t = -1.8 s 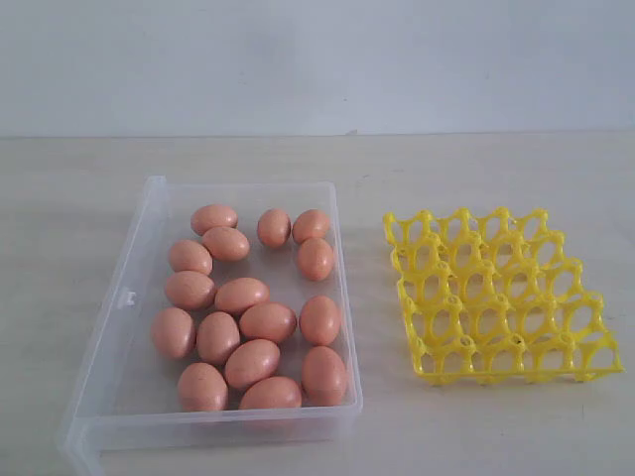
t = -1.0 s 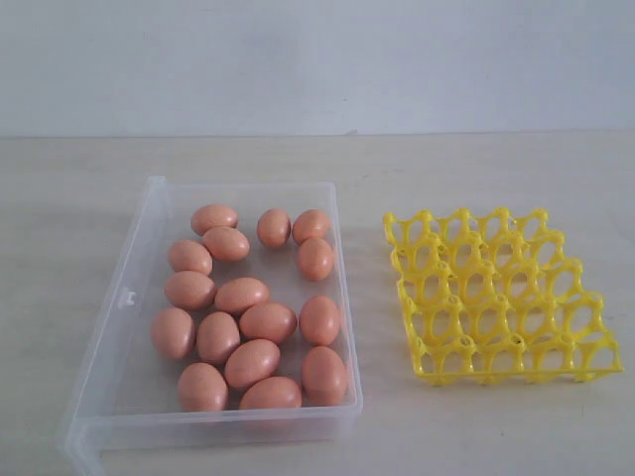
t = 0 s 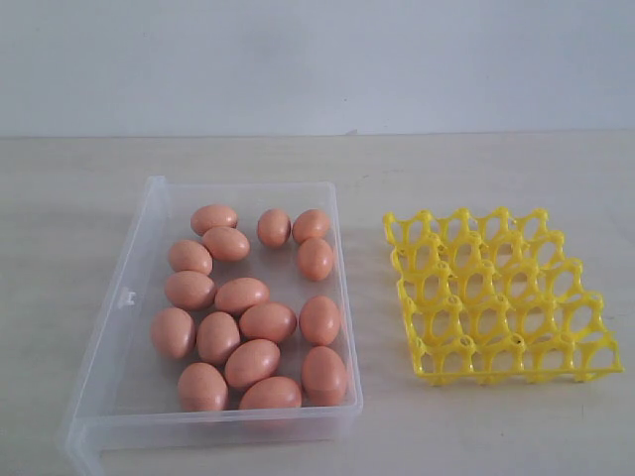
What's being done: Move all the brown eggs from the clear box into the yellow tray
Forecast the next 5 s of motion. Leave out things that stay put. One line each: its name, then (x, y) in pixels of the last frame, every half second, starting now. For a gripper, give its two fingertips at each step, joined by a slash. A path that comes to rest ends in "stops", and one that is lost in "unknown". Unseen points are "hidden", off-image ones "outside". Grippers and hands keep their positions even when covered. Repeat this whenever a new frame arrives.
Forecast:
robot's right gripper: outside outside outside outside outside outside (523, 234)/(523, 234) (341, 285)/(341, 285) (269, 194)/(271, 191) (326, 27)/(326, 27) outside

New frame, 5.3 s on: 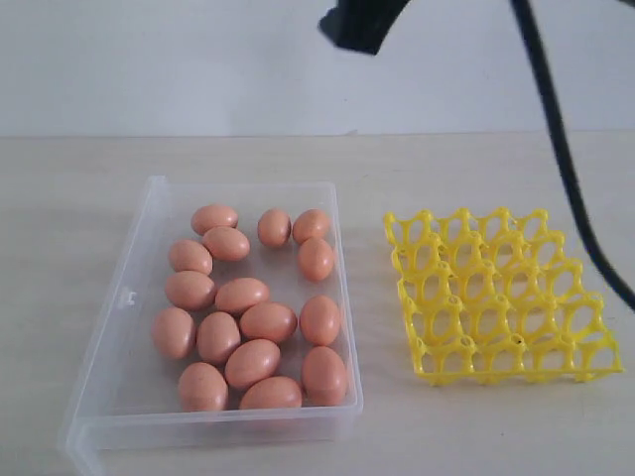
robot's right gripper: outside outside (497, 18)/(497, 18) outside (381, 44)/(381, 44) (304, 92)/(304, 92) (299, 249)/(299, 249) (273, 240)/(276, 199) (265, 294)/(271, 257) (256, 317)/(271, 263) (262, 326)/(276, 278)

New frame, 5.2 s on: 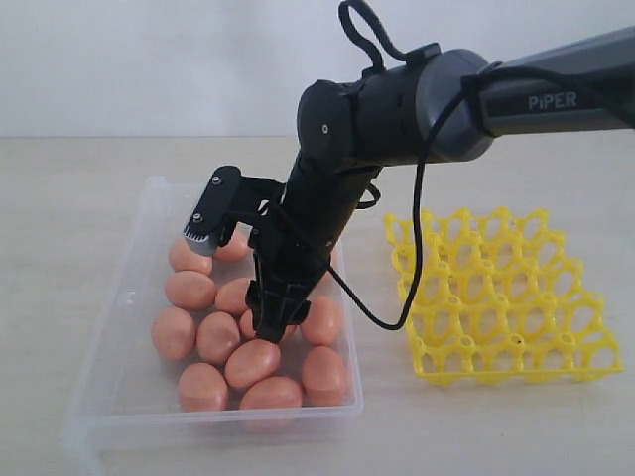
brown egg: (268, 322) (268, 324) (268, 324) (270, 326) (271, 325) (235, 298) (249, 239) (275, 163) (399, 165) (433, 198) (414, 208)
brown egg: (242, 296) (241, 297) (241, 297) (241, 297) (241, 297) (227, 273) (246, 259) (274, 271) (281, 275) stops
brown egg: (189, 258) (189, 258) (189, 258) (189, 258) (189, 258) (186, 258) (204, 253) (219, 254) (224, 261) (236, 270) (242, 273)
brown egg: (189, 290) (189, 290) (189, 290) (189, 290) (189, 290) (181, 291) (180, 296) (195, 312) (210, 338) (213, 343) (213, 343)
brown egg: (218, 338) (217, 338) (216, 338) (216, 338) (217, 338) (210, 339) (222, 326) (246, 302) (251, 297) (248, 301) (248, 307)
brown egg: (173, 333) (173, 333) (173, 333) (173, 333) (175, 333) (161, 331) (158, 333) (152, 342) (164, 337) (170, 333) (171, 335)
brown egg: (252, 364) (242, 372) (238, 375) stops
brown egg: (202, 391) (190, 398) (182, 400) stops
brown egg: (225, 244) (225, 244) (225, 244) (225, 244) (225, 244) (223, 241) (236, 231) (243, 228) stops
robot's right gripper: (263, 327)/(277, 280) (255, 341)/(269, 293) (256, 341)/(272, 293) (257, 349)/(274, 301) (255, 337)/(270, 302) (216, 300)/(233, 266) (255, 259)/(279, 229) (239, 185)/(272, 162) (403, 160)/(431, 149) (426, 209)/(447, 194) (408, 205)/(428, 193)

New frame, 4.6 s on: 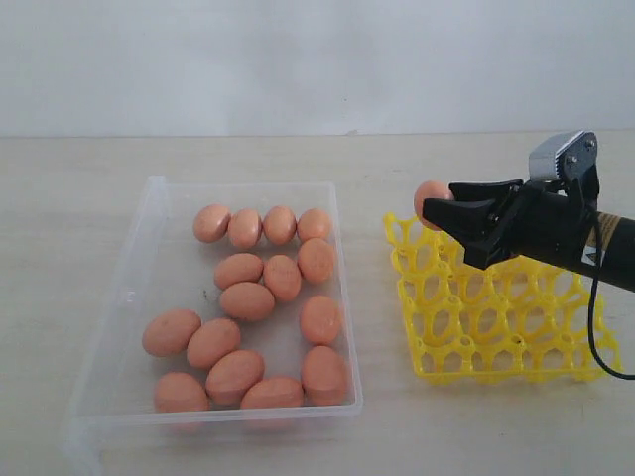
brown egg: (435, 205) (409, 209) (410, 212) (409, 214) (407, 215) (399, 218) (396, 220) stops
robot's right gripper: (426, 205)/(448, 191) (401, 210)/(421, 197) (403, 209)/(423, 197) (401, 213)/(420, 203) (401, 216)/(421, 205) (388, 222)/(408, 210) (383, 223)/(410, 207) (389, 182)/(423, 161) (375, 180)/(375, 179) (227, 117)/(227, 117) (268, 216)/(298, 191)

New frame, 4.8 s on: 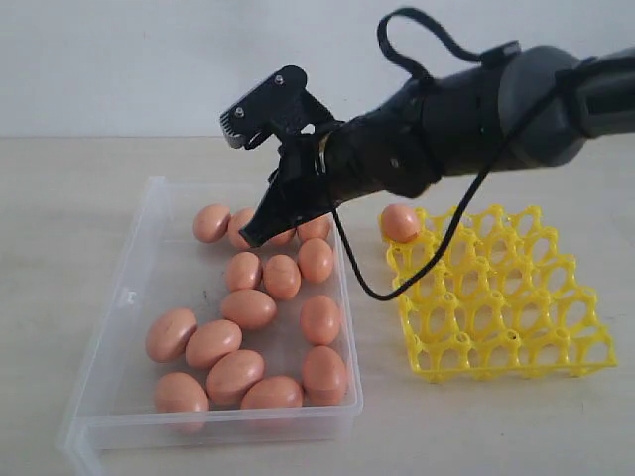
brown egg: (282, 278) (282, 278) (282, 278) (282, 278) (285, 277) (289, 277) (293, 277) (296, 280) (254, 210) (335, 139) (418, 142)
brown egg: (243, 273) (243, 273) (243, 273) (243, 273) (240, 267) (240, 267) (242, 268) (246, 270) (221, 274) (223, 276) (232, 269)
brown egg: (248, 309) (248, 309) (248, 309) (248, 309) (250, 309) (251, 308) (252, 307) (252, 307) (256, 297) (279, 271) (292, 258)
brown egg: (235, 376) (235, 376) (235, 376) (235, 376) (238, 375) (239, 375) (239, 375) (239, 375) (243, 369) stops
brown egg: (182, 402) (182, 402) (182, 402) (182, 402) (184, 401) (185, 400) (186, 400) (186, 400) (193, 394) stops
robot's right gripper: (279, 195)/(284, 191) (252, 232)/(287, 217) (247, 237)/(285, 229) (250, 272)/(303, 262) (253, 270)/(303, 262) (261, 271)/(307, 262) (265, 277)/(311, 267) (276, 279)/(309, 270) (223, 208)/(253, 191) (264, 146)/(298, 127) (431, 152)/(461, 145)

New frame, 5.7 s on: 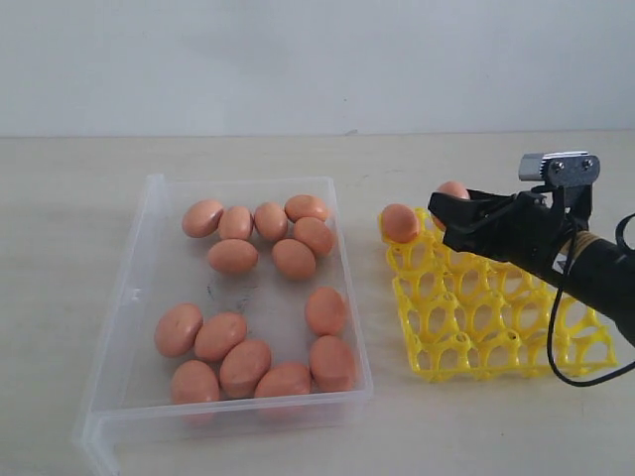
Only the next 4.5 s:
brown egg: (451, 204) (449, 211) (449, 209) (449, 209) (446, 218) stops
brown egg: (232, 257) (238, 263) (264, 287) (283, 303) stops
robot's right gripper: (433, 200)/(460, 196) (430, 207)/(457, 203) (432, 206)/(459, 202) (431, 204)/(459, 201) (432, 190)/(466, 187) (360, 138)/(389, 117) (279, 222)/(317, 211) (218, 178)/(219, 178) (258, 246)/(299, 231) (247, 281)/(297, 273)

